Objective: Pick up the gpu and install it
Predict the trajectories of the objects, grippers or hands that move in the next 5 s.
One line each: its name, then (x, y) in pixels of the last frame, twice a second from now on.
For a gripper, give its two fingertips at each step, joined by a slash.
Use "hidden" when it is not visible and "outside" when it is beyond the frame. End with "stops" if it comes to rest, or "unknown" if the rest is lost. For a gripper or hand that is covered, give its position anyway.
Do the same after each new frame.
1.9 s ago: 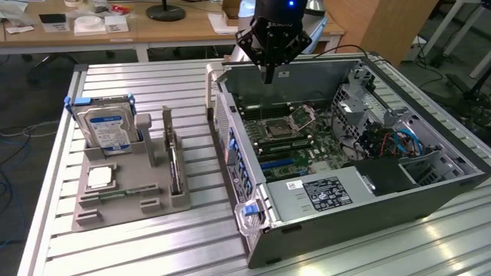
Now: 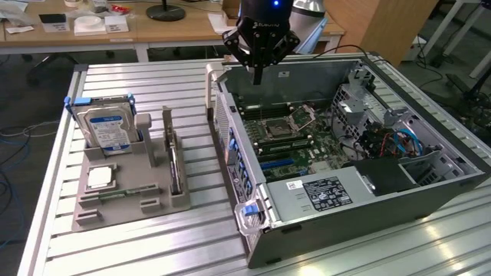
black two-finger gripper: (255, 84)/(259, 84) (252, 84)/(256, 84) (250, 84)/(254, 84) (248, 85)/(251, 85) (245, 85)/(249, 85) (243, 85)/(247, 85) (240, 85)/(244, 85) (237, 86)/(241, 86) (233, 86)/(237, 86) (229, 87)/(233, 87) (225, 87)/(229, 87)

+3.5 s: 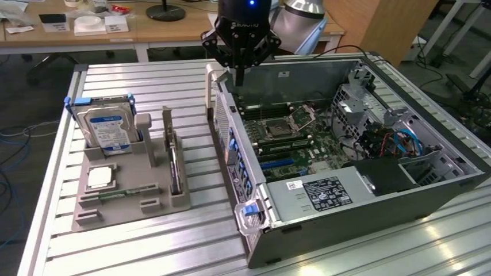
black two-finger gripper: (237, 86)/(241, 86) (233, 86)/(237, 86) (229, 87)/(233, 87) (225, 87)/(229, 87) (221, 87)/(225, 87) (217, 87)/(220, 87) (213, 88)/(217, 88) (209, 88)/(214, 88) (207, 89)/(211, 89) (204, 89)/(208, 89) (200, 89)/(205, 89)

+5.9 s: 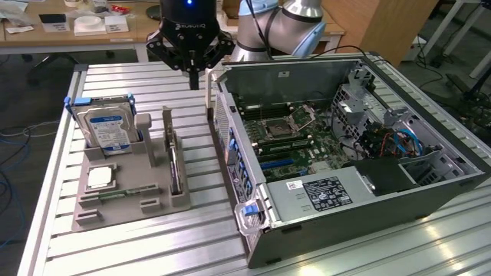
black two-finger gripper: (192, 90)/(196, 90) (188, 90)/(192, 90) (184, 90)/(188, 90) (179, 91)/(184, 91) (175, 91)/(180, 91) (171, 92)/(175, 92) (166, 92)/(170, 92) (161, 93)/(165, 93) (156, 93)/(161, 93) (151, 94)/(156, 94) (151, 94)/(156, 94)

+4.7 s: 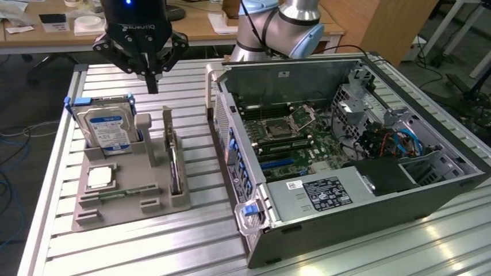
black two-finger gripper: (151, 94)/(156, 94) (151, 94)/(156, 94) (149, 94)/(158, 93) (145, 94)/(162, 93) (142, 95)/(165, 93) (140, 96)/(167, 94) (137, 96)/(170, 94) (137, 98)/(170, 96) (137, 100)/(171, 97) (137, 102)/(171, 99) (138, 104)/(172, 101)

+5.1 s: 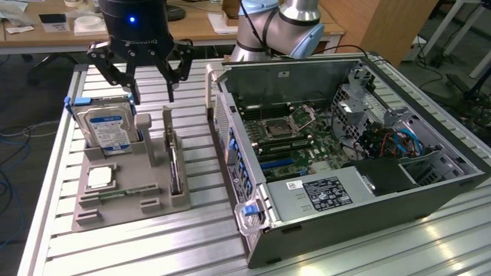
black two-finger gripper: (138, 104)/(172, 102) (139, 106)/(172, 104) (140, 108)/(173, 105) (143, 110)/(176, 107) (144, 115)/(176, 112) (144, 119)/(177, 116) (143, 123)/(180, 120) (144, 130)/(181, 126) (145, 134)/(182, 130) (147, 138)/(183, 134) (148, 142)/(183, 138)

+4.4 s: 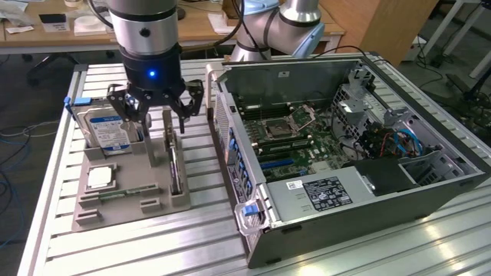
black two-finger gripper: (147, 137)/(183, 133) (148, 141)/(183, 137) (149, 145)/(184, 141) (150, 148)/(184, 144) (151, 152)/(185, 148) (154, 156)/(187, 152) (155, 160)/(189, 156) (156, 162)/(189, 158) (157, 164)/(189, 160) (158, 166)/(189, 163) (158, 168)/(189, 165)

